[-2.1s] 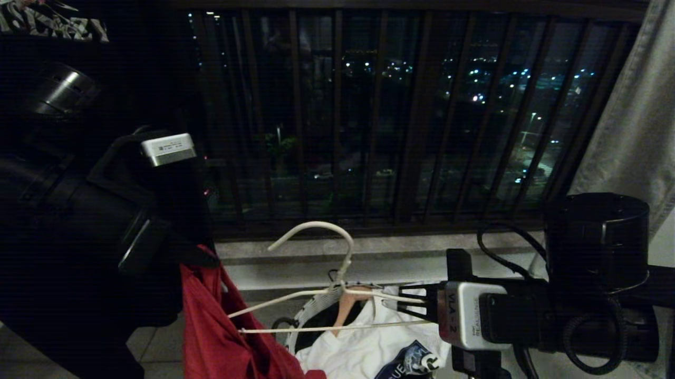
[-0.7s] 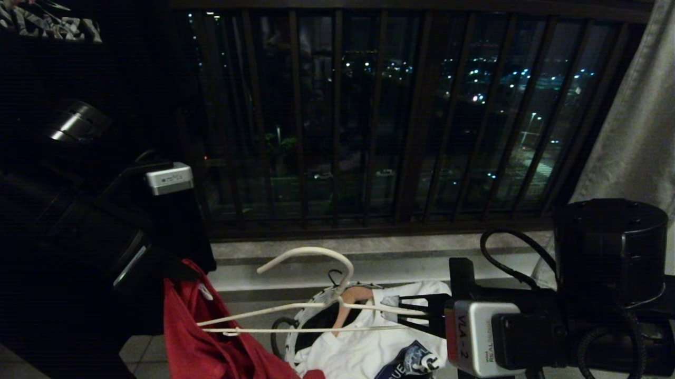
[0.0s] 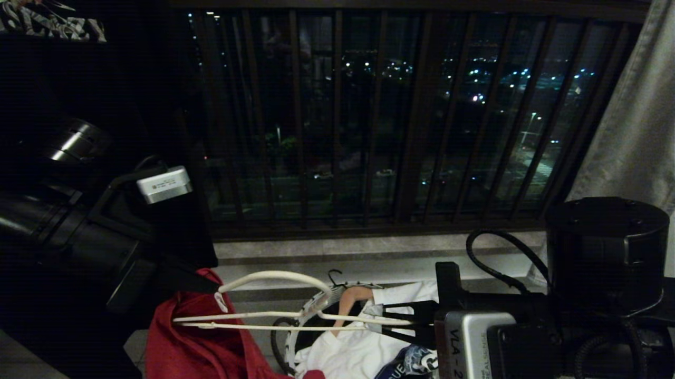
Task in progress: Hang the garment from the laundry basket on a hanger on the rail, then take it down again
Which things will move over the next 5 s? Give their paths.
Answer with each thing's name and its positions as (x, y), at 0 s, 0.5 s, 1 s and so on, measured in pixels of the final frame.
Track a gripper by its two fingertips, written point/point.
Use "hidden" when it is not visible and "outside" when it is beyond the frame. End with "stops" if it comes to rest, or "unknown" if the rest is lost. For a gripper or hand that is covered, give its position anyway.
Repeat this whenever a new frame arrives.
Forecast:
white wire hanger: (307, 312) (288, 320) (268, 329) (261, 327) (281, 304) (301, 282) (325, 266) (349, 255) (369, 247) (389, 247) (407, 252)
red printed T-shirt: (206, 345) (188, 352) (185, 348) (186, 340) (195, 328) (208, 316) (231, 308) (256, 300) (277, 292) (291, 293) (301, 300)
robot's left gripper: (227, 283)/(227, 284) (227, 289)/(227, 290) (230, 285)/(230, 287) (226, 276)/(226, 278) (217, 233)/(216, 234) (207, 206)/(207, 206) (215, 192)/(215, 191) (245, 169)/(246, 167) (282, 145)/(284, 142) (342, 146)/(345, 143) (413, 187)/(416, 185)
robot's right gripper: (375, 323)/(375, 318) (361, 326)/(361, 321) (345, 330)/(345, 324) (334, 339)/(334, 332) (347, 316)/(348, 310) (369, 296)/(369, 291) (391, 275)/(392, 271) (415, 262)/(416, 258) (425, 265)/(427, 262) (450, 256)/(451, 253) (470, 251)/(472, 248)

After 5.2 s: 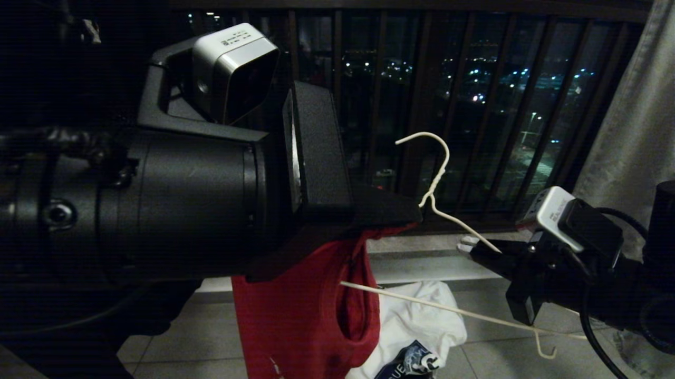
white wire hanger: (415, 255) (424, 247) (432, 242) (415, 251) (386, 269) (361, 283) (356, 276) (325, 262) (304, 223) (296, 215) (284, 201)
red printed T-shirt: (305, 303) (310, 287) (293, 266) (284, 272) (280, 282) (270, 286) (268, 282) (244, 274) (228, 262) (223, 256) (216, 246)
robot's left gripper: (439, 214)/(444, 212) (369, 129)/(373, 126) (298, 62)/(299, 58) (336, 99)/(338, 95) (342, 104)/(345, 100) (341, 103)/(344, 99) (324, 104)/(326, 101) (314, 70)/(316, 66) (321, 76)/(325, 74) (343, 69)/(346, 67) (360, 71)/(363, 70)
robot's right gripper: (471, 247)/(473, 244) (485, 247)/(487, 244) (505, 243)/(507, 240) (484, 253)/(486, 250) (447, 270)/(448, 267) (423, 275)/(424, 272) (415, 273)/(416, 269) (388, 263)/(390, 259) (371, 239)/(373, 235) (370, 237)/(372, 233) (360, 233)/(363, 230)

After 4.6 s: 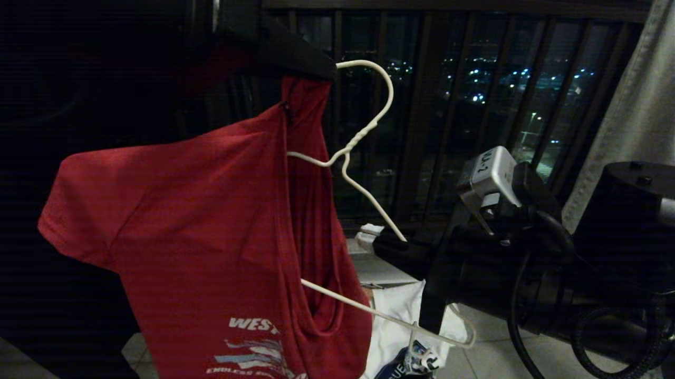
white wire hanger: (294, 214) (281, 198) (287, 184) (288, 178) (289, 172) (292, 164) (295, 155) (299, 148) (302, 151) (300, 157) (297, 169)
red printed T-shirt: (223, 255) (215, 244) (218, 237) (218, 234) (217, 230) (216, 223) (215, 216) (215, 211) (226, 214) (225, 218) (225, 229)
robot's left gripper: (346, 66)/(349, 65) (359, 76)/(362, 75) (382, 87)/(386, 86) (388, 86)/(392, 85) (364, 99)/(421, 87) (338, 74)/(438, 40) (343, 39)/outside (349, 29)/(504, 39) outside/(487, 80) (370, 3)/(453, 139) outside/(410, 152)
robot's right gripper: (368, 240)/(370, 236) (360, 232)/(362, 228) (360, 220)/(362, 217) (362, 216)/(365, 212) (364, 211)/(366, 208) (365, 207)/(368, 204) (370, 200)/(373, 197) (377, 198)/(379, 195) (378, 198)/(381, 195) (378, 203)/(380, 200) (376, 209)/(378, 206)

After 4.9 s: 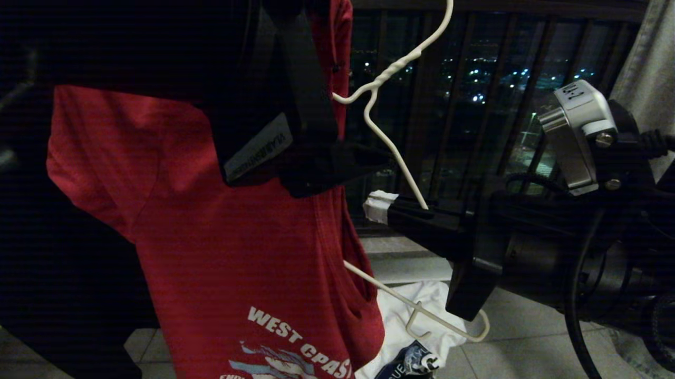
white wire hanger: (297, 165) (297, 190) (297, 183) (304, 172) (312, 161) (315, 155) (318, 148) (323, 137) (328, 117) stops
red printed T-shirt: (227, 224) (214, 257) (216, 251) (227, 238) (239, 226) (240, 219) (242, 214) (245, 207) (247, 192) stops
robot's left gripper: outside/(416, 151) (354, 40)/(371, 199) (370, 23)/(387, 196) outside/(334, 158) (176, 32)/(180, 38) (25, 15)/(28, 15) (45, 36)/(49, 35) outside outside outside outside
robot's right gripper: (377, 208)/(379, 205) (372, 225)/(375, 221) (373, 227)/(375, 224) (370, 221)/(372, 218) (380, 201)/(382, 198) (381, 199)/(384, 196) (384, 192)/(386, 189) (390, 185)/(392, 182) (404, 172)/(407, 169) stops

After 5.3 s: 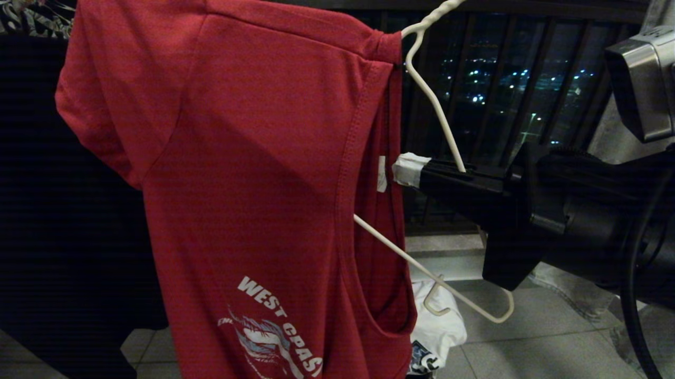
white wire hanger: (329, 114) (332, 109) (334, 101) (334, 100) (332, 109) (315, 162) (309, 186) (295, 222) (293, 227) (294, 234) (292, 246)
red printed T-shirt: (250, 189) (248, 187) (251, 184) (250, 183) (245, 188) (231, 224) (228, 251) (212, 287) (202, 294) (201, 299) (195, 307)
robot's left gripper: outside outside outside outside outside outside (18, 21)/(19, 23) outside (55, 127)/(56, 150) (93, 155)/(83, 218) (112, 156)/(101, 233)
robot's right gripper: (406, 169)/(408, 166) (411, 167)/(413, 164) (414, 161)/(417, 158) (414, 160)/(416, 157) (411, 167)/(413, 164) (388, 210)/(390, 207) (376, 231)/(378, 227) (374, 272)/(375, 267) (378, 269)/(380, 264) (381, 276)/(382, 271) (386, 291)/(387, 285)

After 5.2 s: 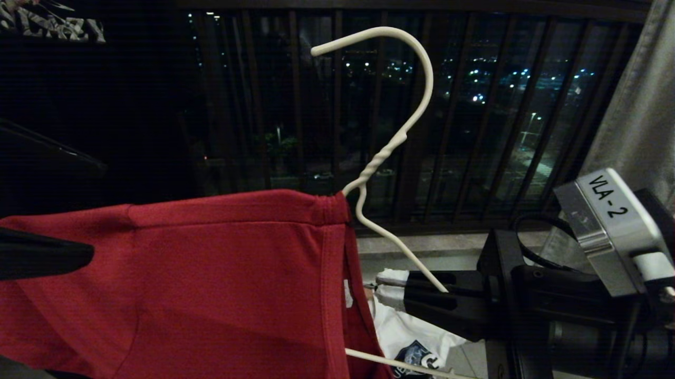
white wire hanger: (291, 251) (294, 242) (293, 240) (292, 240) (291, 254) (289, 257) (286, 250) (275, 230) (252, 198) (222, 148) (202, 89)
red printed T-shirt: (192, 311) (193, 305) (193, 304) (192, 304) (188, 307) (185, 305) (183, 300) (180, 295) (167, 278) (158, 248) (154, 211)
robot's left gripper: (120, 165)/(104, 248) (166, 184)/(158, 264) (191, 191)/(189, 268) (190, 196)/(187, 262) (187, 220)/(187, 227) (186, 216)/(186, 223) (186, 214)/(185, 219) (182, 213)/(181, 219) (141, 195)/(139, 201) (105, 143)/(104, 148) (61, 89)/(60, 90)
robot's right gripper: (387, 291)/(389, 285) (394, 287)/(395, 281) (398, 285)/(399, 278) (398, 283)/(399, 276) (398, 278)/(399, 272) (398, 273)/(399, 267) (392, 292)/(403, 241) (389, 307)/(409, 221) (398, 274)/(426, 190) (432, 195)/(466, 141) (451, 161)/(457, 153)

